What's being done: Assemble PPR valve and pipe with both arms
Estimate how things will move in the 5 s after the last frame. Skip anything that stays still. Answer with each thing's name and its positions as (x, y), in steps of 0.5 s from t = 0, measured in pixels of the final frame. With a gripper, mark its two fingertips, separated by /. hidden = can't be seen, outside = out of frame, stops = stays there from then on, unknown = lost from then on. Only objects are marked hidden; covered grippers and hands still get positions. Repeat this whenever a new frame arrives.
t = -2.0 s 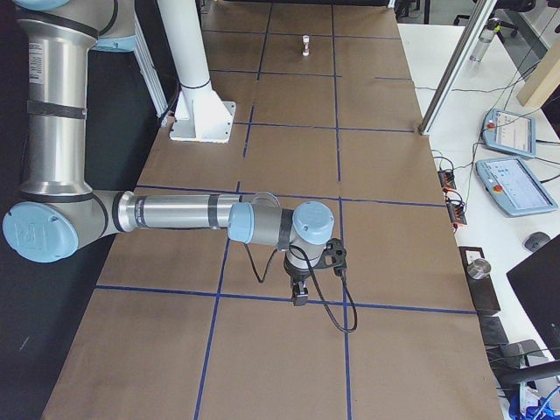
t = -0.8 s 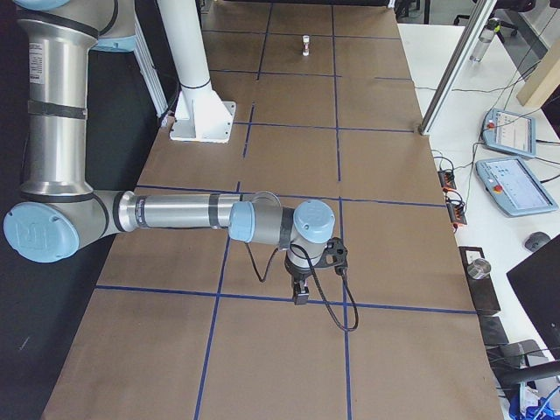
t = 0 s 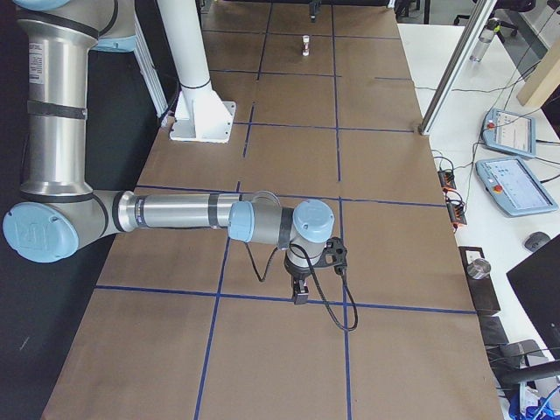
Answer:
white PPR valve: (305, 45) (305, 45) (305, 45) (307, 46) (309, 46) (307, 65) (301, 95) (300, 112) (301, 115) stops
robot's left gripper: (317, 19)/(313, 26) (311, 33)/(308, 41) (310, 36)/(307, 43) (309, 40)/(308, 43) (311, 37)/(310, 40) (308, 57)/(309, 61) (300, 86)/(302, 91) (302, 105)/(305, 110) (303, 108)/(306, 113) (303, 107)/(306, 114) (300, 100)/(305, 112)

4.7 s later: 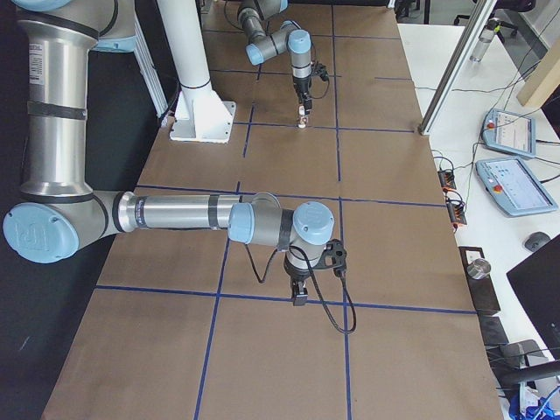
robot's left gripper: (301, 104)/(307, 115) (299, 92)/(302, 104) (310, 65)/(306, 76) (322, 29)/(315, 39) outside/(308, 5) outside stops
robot's right gripper: (292, 268)/(295, 299) (292, 268)/(295, 298) (292, 267)/(296, 298) (295, 265)/(299, 295) (298, 263)/(303, 293) (301, 250)/(305, 280) (301, 235)/(301, 260) (295, 224)/(297, 247) (294, 222)/(298, 243) (297, 223)/(300, 243) (295, 227)/(299, 246)

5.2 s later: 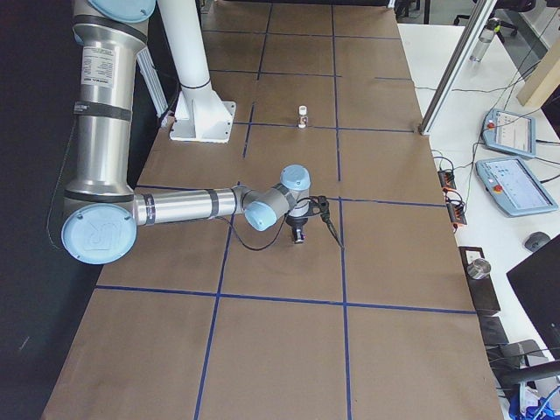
small metal pipe fitting: (299, 238) (306, 217) (310, 179) (314, 134) (314, 112) (311, 106) (309, 101) (307, 101) stops
robot's right gripper: (296, 234)/(298, 242) (300, 220)/(302, 226) (316, 175)/(317, 181) (315, 126)/(314, 130) (315, 100)/(314, 105) (310, 96)/(311, 100) (306, 100)/(307, 104) (304, 100)/(306, 103) stops

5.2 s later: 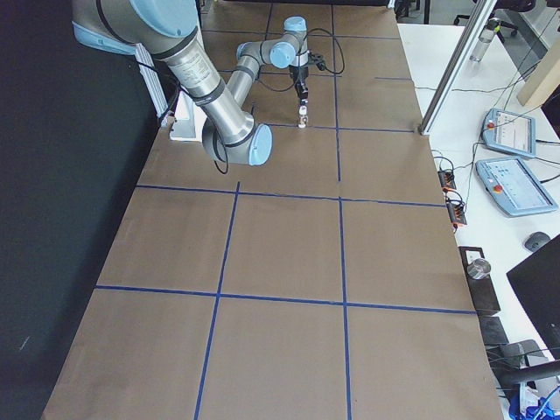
robot's right gripper: (301, 102)/(303, 105) (301, 102)/(303, 105) (302, 102)/(304, 105) (303, 101)/(304, 104) (303, 102)/(304, 105) (302, 102)/(304, 106) (302, 103)/(304, 106) (300, 97)/(306, 107) (312, 95)/(317, 107) (341, 109)/(347, 125) (358, 164)/(372, 182)

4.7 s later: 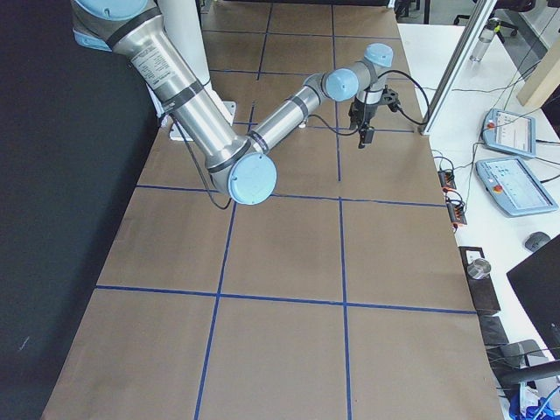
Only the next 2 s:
robot's right gripper: (352, 131)/(360, 148) (358, 194)/(375, 214) (345, 241)/(361, 267) (315, 283)/(324, 314) (304, 290)/(309, 322)

